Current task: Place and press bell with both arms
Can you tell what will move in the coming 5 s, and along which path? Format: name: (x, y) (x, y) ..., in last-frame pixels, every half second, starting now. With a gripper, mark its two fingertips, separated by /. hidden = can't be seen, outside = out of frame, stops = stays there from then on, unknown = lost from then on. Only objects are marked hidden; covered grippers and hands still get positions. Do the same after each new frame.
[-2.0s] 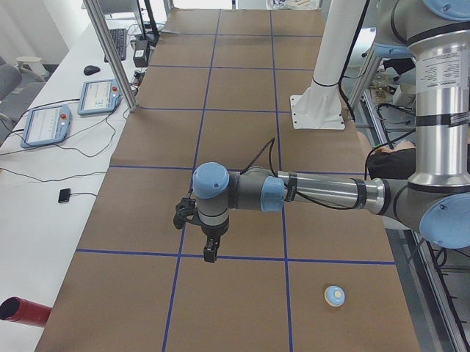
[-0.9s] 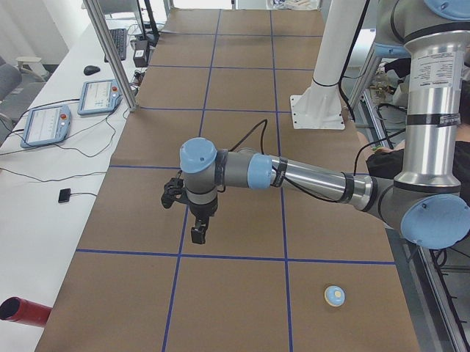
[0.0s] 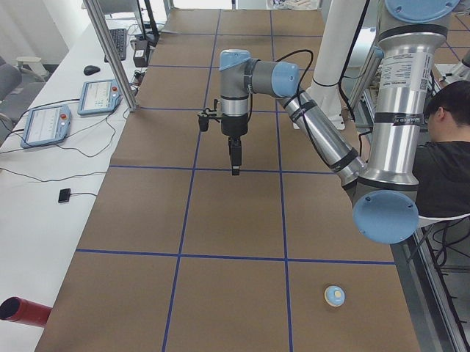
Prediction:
robot's left gripper: (236, 175)/(234, 161) (257, 170)/(245, 161) (284, 180)/(263, 178) (310, 197)/(286, 200) (326, 225)/(301, 227) (335, 265)/(309, 265) (340, 278)/(314, 279) (345, 284)/(319, 284) (347, 288)/(321, 288) (347, 296)/(321, 296) (347, 297)/(321, 297)

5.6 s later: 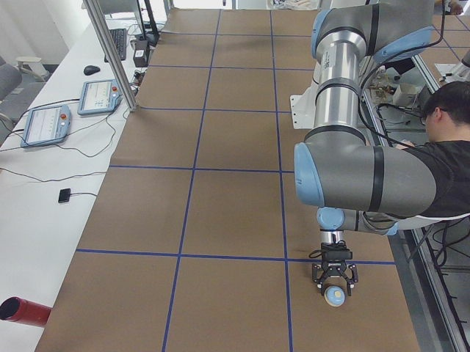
small blue bell: (335, 296) (339, 289) (343, 282) (347, 274) (346, 247) (346, 221) (342, 195) (311, 183) (281, 162) (250, 139) (220, 115)
robot's left gripper: (348, 296)/(323, 295) (345, 300)/(328, 300) (350, 299)/(332, 299) (358, 272)/(339, 273) (371, 237)/(352, 240) (367, 214)/(349, 215) (351, 201)/(335, 200) (322, 192)/(308, 188) (271, 162)/(263, 156) (235, 130)/(232, 123) (213, 115)/(214, 107)

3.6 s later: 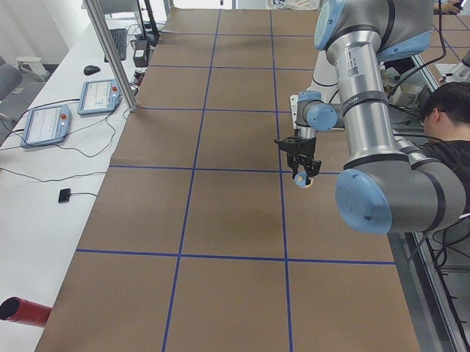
small blue bell: (303, 180) (273, 156) (243, 133) (213, 111) (206, 107) (202, 105) (204, 105) (206, 106) (208, 106) (209, 107) hidden
robot's left gripper: (310, 186)/(298, 181) (260, 154)/(254, 148) (229, 124)/(227, 116) (210, 114)/(211, 106) (201, 108)/(205, 100) (198, 108)/(202, 101) (201, 106)/(206, 99) (202, 108)/(207, 100) (202, 109)/(207, 101) (204, 108)/(210, 99) (203, 103)/(210, 92)

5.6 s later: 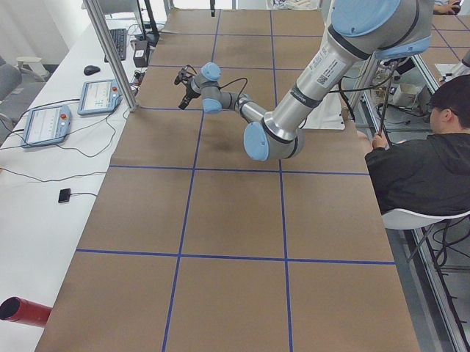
robot's left gripper: (182, 107)/(189, 94) (168, 118)/(175, 105) (160, 147)/(170, 133) (159, 170)/(172, 155) (162, 179)/(175, 164) (163, 180)/(177, 165) (163, 179)/(177, 164) (164, 178)/(177, 163) (164, 179)/(177, 164) (164, 179)/(178, 164) (168, 183)/(181, 167)
robot's right gripper: (214, 16)/(214, 12) (206, 35)/(208, 29) (206, 60)/(209, 55) (205, 78)/(205, 78) (206, 92)/(206, 92) (210, 99)/(210, 99) (210, 101)/(210, 101) (210, 101)/(210, 101) (211, 102)/(211, 102) (210, 102)/(210, 102) (207, 89)/(207, 89)

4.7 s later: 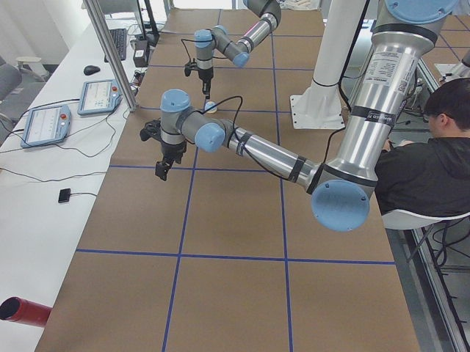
robot's left gripper: (164, 179)/(178, 164) (172, 190)/(186, 174) (189, 220)/(203, 201) (208, 251)/(220, 227) (226, 266)/(235, 239) (218, 259)/(226, 233) (211, 253)/(219, 228) stops
robot's right gripper: (208, 100)/(208, 100) (207, 77)/(208, 76) (211, 47)/(212, 41) (222, 22)/(221, 15) (236, 13)/(234, 8) (239, 13)/(238, 7) (240, 11)/(240, 6) (238, 3)/outside outside (238, 6)/(239, 1) (237, 7)/(238, 2)

